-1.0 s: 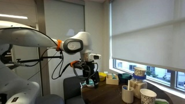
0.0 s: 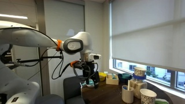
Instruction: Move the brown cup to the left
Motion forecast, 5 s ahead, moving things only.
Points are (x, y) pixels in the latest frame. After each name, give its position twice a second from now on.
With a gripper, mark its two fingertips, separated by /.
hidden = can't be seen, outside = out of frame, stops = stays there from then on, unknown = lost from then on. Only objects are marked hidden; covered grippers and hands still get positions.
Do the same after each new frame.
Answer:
beige mug: (127, 94) (127, 94) (127, 94) (127, 94) (127, 94) (122, 88) (117, 81) (113, 76) (111, 75) (110, 73) (110, 75)
gripper: (97, 88)/(89, 85) (105, 84)/(97, 81) (117, 87)/(108, 83) (127, 86)/(116, 83) (128, 88)/(120, 86) (126, 89)/(121, 88) (121, 81)/(117, 80) (109, 70)/(106, 70) (108, 68)/(106, 69) (108, 69)/(105, 70) (109, 72)/(107, 72)

